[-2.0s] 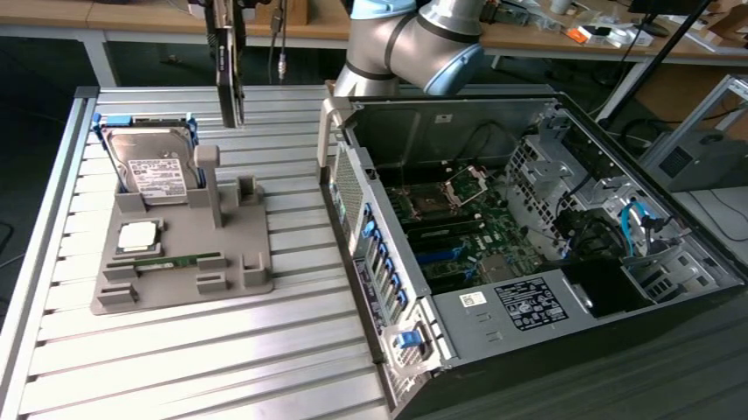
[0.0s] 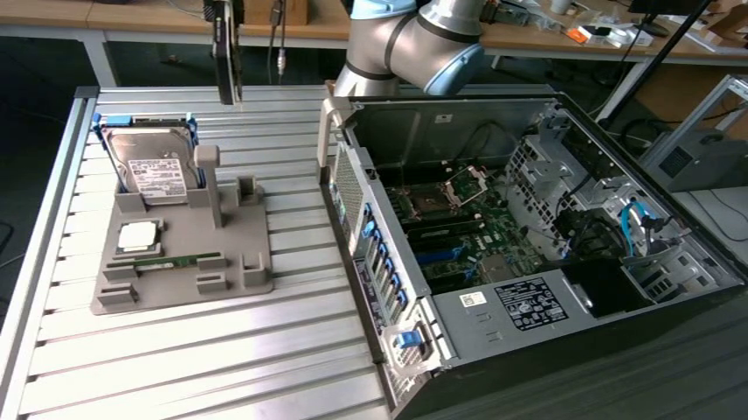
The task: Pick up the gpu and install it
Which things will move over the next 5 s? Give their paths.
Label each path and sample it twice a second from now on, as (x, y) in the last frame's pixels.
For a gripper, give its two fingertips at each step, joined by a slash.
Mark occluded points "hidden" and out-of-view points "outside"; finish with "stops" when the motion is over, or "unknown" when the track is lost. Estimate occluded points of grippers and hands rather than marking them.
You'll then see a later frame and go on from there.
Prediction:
black graphics card: (227, 54) (227, 48) (226, 41) (224, 36) (224, 32) (224, 29) (226, 27) (231, 28) (238, 29) (247, 31) (256, 32)
gripper: (236, 16)/(216, 15) (236, 9)/(215, 8) (235, 3)/(214, 2) outside outside outside outside outside outside outside outside

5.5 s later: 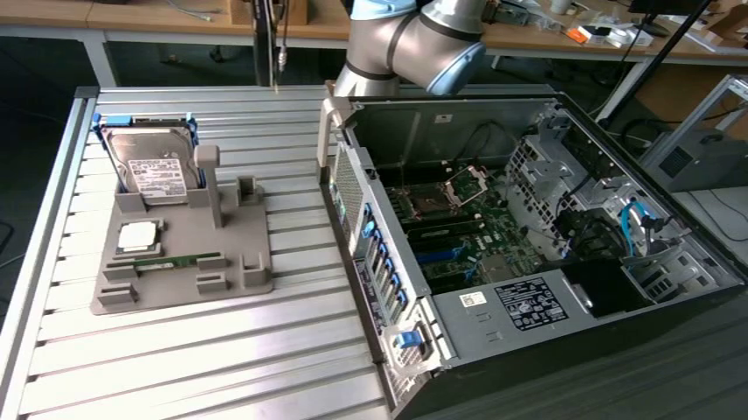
black graphics card: (264, 34) (274, 36) (284, 38) (294, 40) (304, 42) (312, 44) (319, 46) (325, 49) (329, 51) (335, 54) (341, 58)
gripper: outside outside (292, 1)/outside (303, 3)/(283, 1) (310, 5)/(290, 3) (317, 8)/(297, 6) (323, 11)/(304, 10) (328, 14)/(308, 12) (333, 17)/(313, 15) (338, 20)/(319, 19) (343, 22)/(324, 21)

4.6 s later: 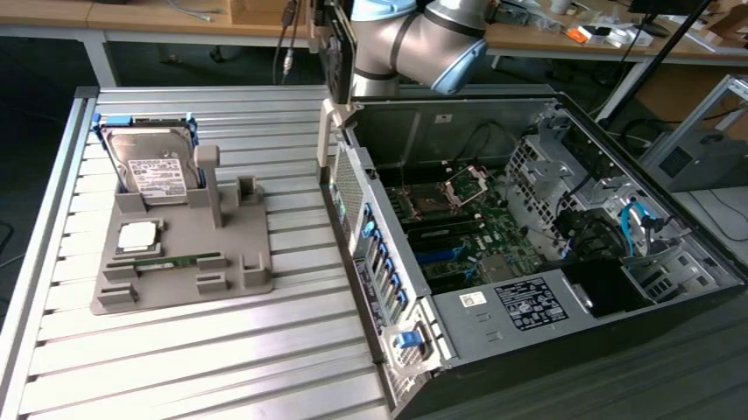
black graphics card: (337, 55) (342, 58) (346, 61) (349, 64) (354, 67) (359, 71) (366, 75) (377, 82) (388, 89) (393, 93) (398, 97)
gripper: (339, 20)/(320, 19) (344, 23)/(325, 22) (348, 26)/(330, 25) (352, 30)/(333, 29) (356, 33)/(338, 32) (361, 37)/(343, 36) (368, 42)/(350, 41) (380, 52)/(363, 51) (389, 59)/(372, 58) (395, 63)/(378, 62) (400, 66)/(383, 66)

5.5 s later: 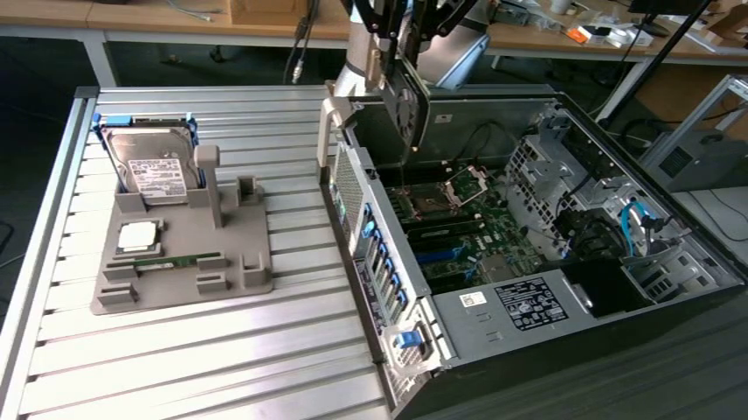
black graphics card: (403, 100) (406, 104) (409, 108) (412, 111) (416, 115) (420, 120) (426, 126) (433, 133) (441, 139) (462, 153) (467, 157)
gripper: (404, 70)/(388, 70) (408, 75)/(393, 74) (411, 79)/(395, 79) (413, 83)/(398, 83) (416, 88)/(400, 87) (419, 92)/(404, 92) (425, 97)/(410, 97) (429, 102)/(415, 102) (438, 113)/(424, 113) (449, 124)/(436, 124) (466, 132)/(453, 132)

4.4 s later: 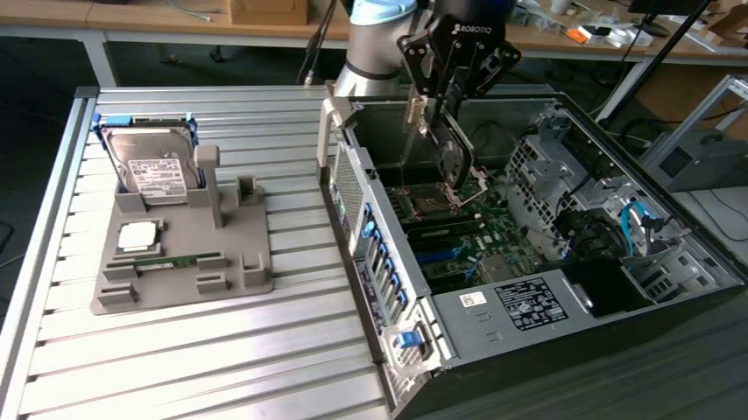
black graphics card: (446, 145) (466, 156) (471, 160) (476, 162) (479, 164) (482, 166) (485, 168) (490, 169) (496, 171) (504, 173) (508, 175)
gripper: (444, 120)/(431, 120) (465, 131)/(452, 132) (469, 134)/(457, 134) (473, 136)/(461, 136) (476, 138)/(464, 139) (479, 141)/(467, 141) (483, 143)/(471, 143) (487, 145)/(476, 146) (494, 148)/(483, 148) (503, 150)/(491, 151) (508, 152)/(497, 152)

